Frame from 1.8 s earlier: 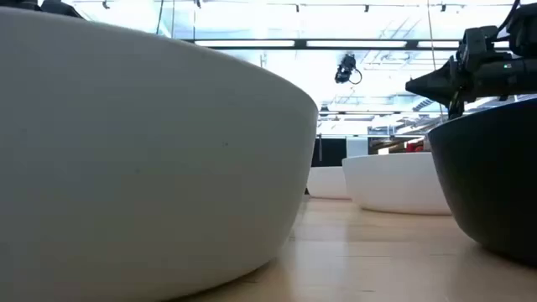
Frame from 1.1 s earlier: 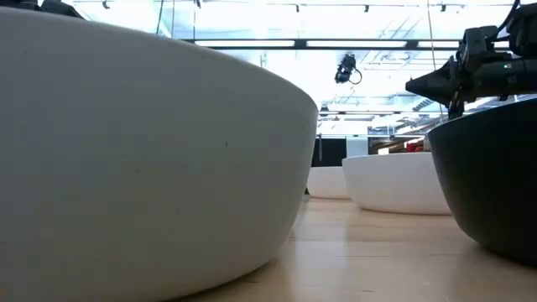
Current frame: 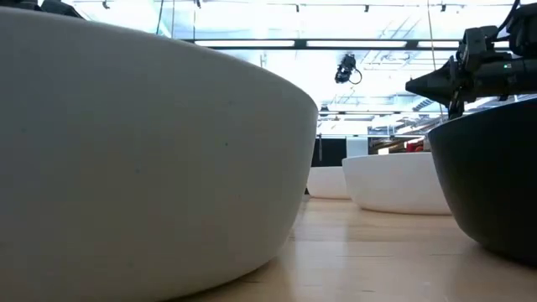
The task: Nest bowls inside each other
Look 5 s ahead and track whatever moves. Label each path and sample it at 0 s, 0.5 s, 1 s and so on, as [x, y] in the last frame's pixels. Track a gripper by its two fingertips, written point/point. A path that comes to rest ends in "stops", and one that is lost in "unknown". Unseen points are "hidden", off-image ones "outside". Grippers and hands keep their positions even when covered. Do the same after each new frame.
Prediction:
robot's left gripper: [143, 66]/[141, 64] [142, 53]/[141, 51] [131, 6]/[130, 4] [129, 5]/[128, 3] [133, 10]/[132, 7] [134, 24]/[134, 22] [140, 41]/[142, 37] [149, 61]/[152, 55] [151, 62]/[154, 57] [152, 66]/[156, 61] [153, 68]/[156, 64]
robot's right gripper: [405, 86]/[405, 88] [405, 86]/[405, 88] [405, 80]/[405, 82] [418, 30]/[417, 33] [410, 29]/[410, 32] [390, 59]/[392, 61] [378, 103]/[383, 105] [372, 138]/[378, 139] [370, 164]/[376, 165] [357, 175]/[364, 177] [358, 180]/[359, 181]

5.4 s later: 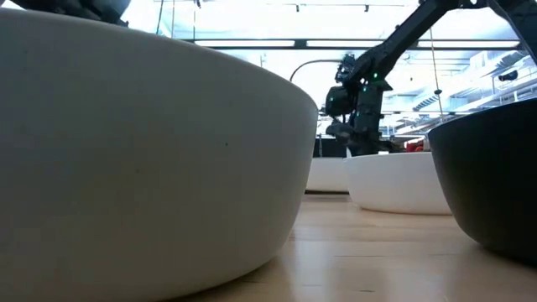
white bowl: [330, 174] [363, 103] [391, 53] [402, 87] [413, 121] [402, 138] [385, 152] [379, 161] [382, 164] [388, 163] [382, 165]
white bowl: [410, 183] [410, 183] [411, 183] [412, 183] [413, 183] [400, 183] [385, 182] [380, 182] [383, 182] [389, 182] [382, 183]
robot's right gripper: [358, 171]/[358, 171] [388, 111]/[389, 111] [417, 82]/[417, 82] [395, 126]/[395, 127] [426, 137]/[426, 137] [429, 167]/[429, 167] [400, 176]/[400, 176] [405, 172]/[405, 172] [408, 165]/[408, 165] [409, 163]/[413, 164] [392, 135]/[399, 137]

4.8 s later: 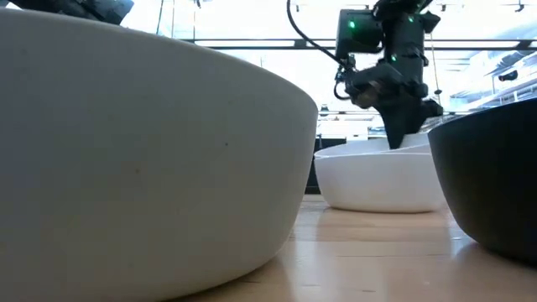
robot's left gripper: [153, 73]/[154, 72] [162, 87]/[163, 86] [196, 107]/[197, 107] [236, 98]/[236, 97] [223, 145]/[225, 144] [213, 155]/[219, 155] [213, 161]/[220, 160] [213, 173]/[220, 173] [219, 165]/[227, 164] [215, 164]/[223, 163] [209, 164]/[216, 163]
robot's right gripper: [394, 149]/[402, 151] [387, 126]/[395, 129] [388, 122]/[393, 125] [416, 42]/[418, 49] outside/[448, 3] outside/[458, 4] outside/[454, 6] stops

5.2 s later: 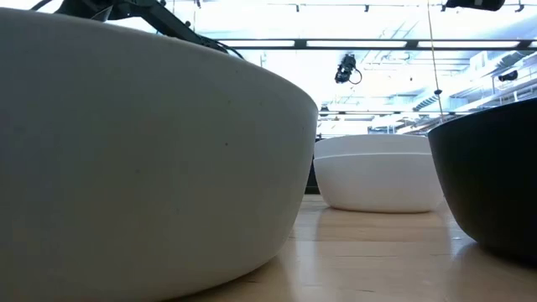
white bowl: hidden hidden hidden hidden hidden [261, 82] [259, 71] [258, 57] [263, 92] [258, 59] [238, 5]
robot's left gripper: [207, 166]/[215, 165] [204, 173]/[211, 172] [214, 173]/[216, 173] [211, 158]/[211, 158] [235, 114]/[235, 114] [240, 96]/[240, 96] [241, 86]/[241, 86] [240, 81]/[240, 81] [241, 92]/[241, 92] [238, 73]/[238, 73] [218, 5]/[218, 5]
robot's right gripper: outside/[452, 8] outside/[452, 8] outside/[447, 10] outside/[455, 0] outside outside outside outside outside outside outside

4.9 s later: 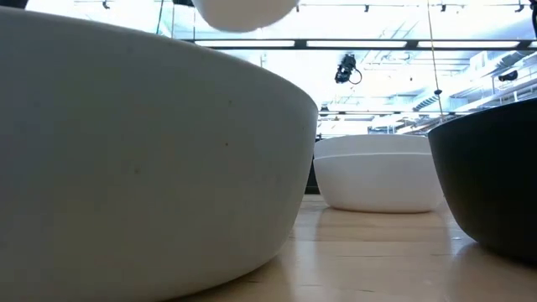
white bowl: [245, 3] [215, 21] [206, 60] hidden hidden hidden hidden hidden hidden hidden hidden
robot's left gripper: [222, 13]/[222, 12] [175, 47]/[176, 47] [182, 97]/[182, 97] [199, 138]/[199, 138] [198, 159]/[198, 159] [213, 143]/[216, 142] [221, 137]/[224, 136] [219, 152]/[219, 152] [226, 129]/[227, 129] [238, 95]/[240, 94] [221, 105]/[222, 105]
robot's right gripper: outside outside outside outside outside outside outside outside outside outside [469, 25]/[468, 31]

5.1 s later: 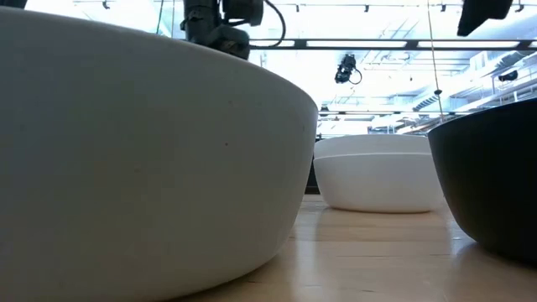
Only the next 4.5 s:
robot's left gripper: [211, 107]/[213, 106] [183, 105]/[184, 105] [161, 99]/[161, 99] [148, 114]/[149, 114] [153, 117]/[154, 116] [153, 116]/[154, 116] [156, 116]/[156, 115] stops
robot's right gripper: [464, 31]/[464, 37] [447, 104]/[447, 109] [409, 115]/[410, 119] [402, 121]/[403, 126] [405, 155]/[407, 158] [405, 147]/[407, 151] [413, 154]/[415, 157] [409, 153]/[411, 156] [400, 183]/[403, 186] [398, 190]/[399, 192]

